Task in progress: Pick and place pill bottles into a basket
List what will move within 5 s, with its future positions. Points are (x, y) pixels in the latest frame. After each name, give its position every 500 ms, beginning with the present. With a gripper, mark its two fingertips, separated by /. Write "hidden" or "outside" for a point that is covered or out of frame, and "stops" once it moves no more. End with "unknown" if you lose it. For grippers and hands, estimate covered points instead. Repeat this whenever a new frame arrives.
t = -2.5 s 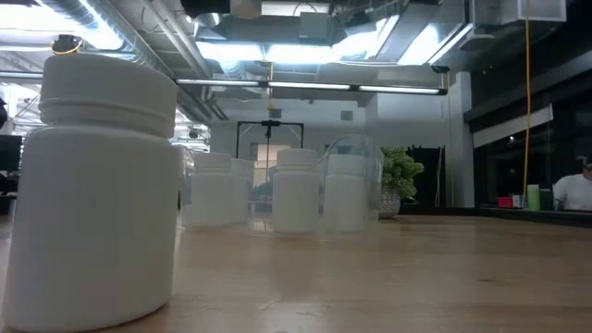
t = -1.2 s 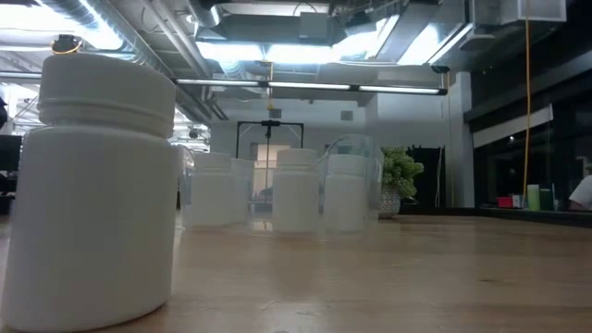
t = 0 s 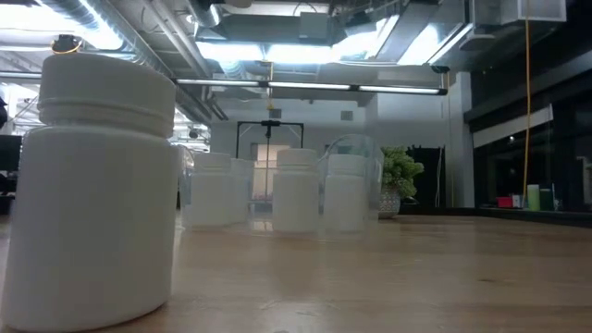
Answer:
white pill bottle: (240, 0) (250, 2) (262, 12) (265, 12) (265, 12) (265, 11) (265, 5) (294, 7) (273, 63) (270, 111) (272, 156)
robot's left gripper: (252, 2)/outside (266, 5)/outside (276, 26)/(274, 15) (278, 23)/(276, 13) (277, 23)/(276, 12) (277, 21)/(276, 11) (278, 26)/(277, 6) (256, 47)/(257, 33) outside (219, 2)/outside outside
robot's right gripper: outside outside outside outside outside/(268, 7) outside/(266, 3) outside outside/(294, 6) (265, 46)/(275, 60) (254, 92)/(267, 105) (257, 143)/(271, 152)

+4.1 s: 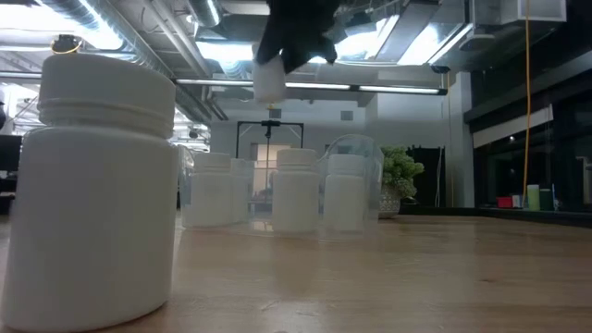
white pill bottle: (269, 74) (271, 120) (272, 166) (269, 183) (264, 191) stops
robot's left gripper: outside outside outside outside outside outside outside outside outside (161, 59)/outside (178, 65)/outside
robot's right gripper: (260, 59)/(270, 72) (256, 102)/(269, 113) (261, 154)/(275, 163) (258, 169)/(272, 179) (251, 163)/(273, 179) (248, 104)/(270, 121) outside outside outside outside outside

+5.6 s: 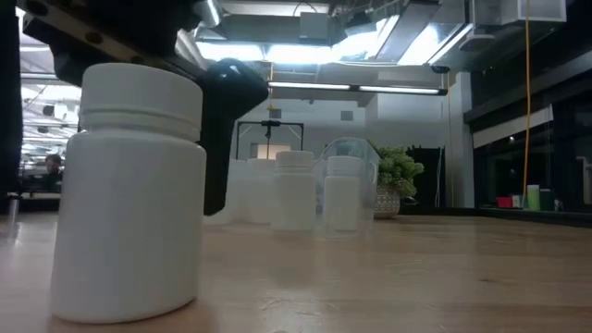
white pill bottle: (131, 193) (147, 193) (178, 191) (252, 114) (304, 57) (317, 75) (325, 106) (323, 118) (320, 136) (316, 180) (313, 191)
robot's left gripper: (210, 205)/(14, 183) (237, 165)/(90, 119) (230, 164)/(157, 140) (268, 117)/(234, 102) (322, 26)/(312, 9) (323, 74)/(315, 69) (328, 96)/(321, 93) (332, 106)/(328, 101) (326, 120)/(323, 115) (326, 161)/(321, 159) (323, 176)/(320, 173)
robot's right gripper: outside outside outside outside outside (364, 2)/(380, 6) (370, 21)/(384, 21) (383, 15)/(395, 14) (412, 8)/(424, 9) (429, 23)/(441, 27) (426, 20)/(436, 23)

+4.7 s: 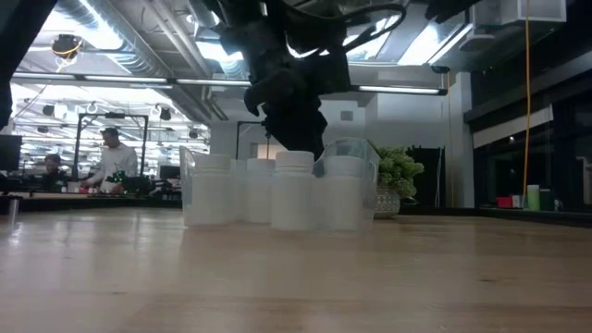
robot's left gripper: (325, 174)/(321, 173) (315, 171)/(312, 165) (302, 32)/(302, 9) outside (159, 38)/outside (148, 96)/(119, 46) (152, 103)/(128, 57) (157, 106)/(141, 65) (159, 108)/(145, 71) (159, 112)/(141, 80) (158, 108)/(140, 74)
robot's right gripper: (426, 19)/(436, 23) (427, 20)/(436, 23) (437, 10)/(446, 15) (507, 4)/(510, 20) (489, 18)/(486, 36) (476, 42)/(473, 62) (470, 78)/(469, 99) (499, 17)/(477, 40) (492, 39)/(469, 56) (482, 64)/(463, 76) (482, 66)/(463, 77)

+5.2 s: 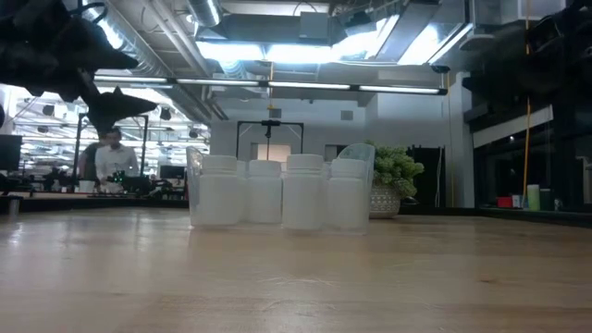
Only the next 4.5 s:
robot's left gripper: (157, 105)/(140, 66) (157, 107)/(141, 66) (163, 97)/(145, 55) (164, 99)/(147, 60) (167, 92)/(150, 73) stops

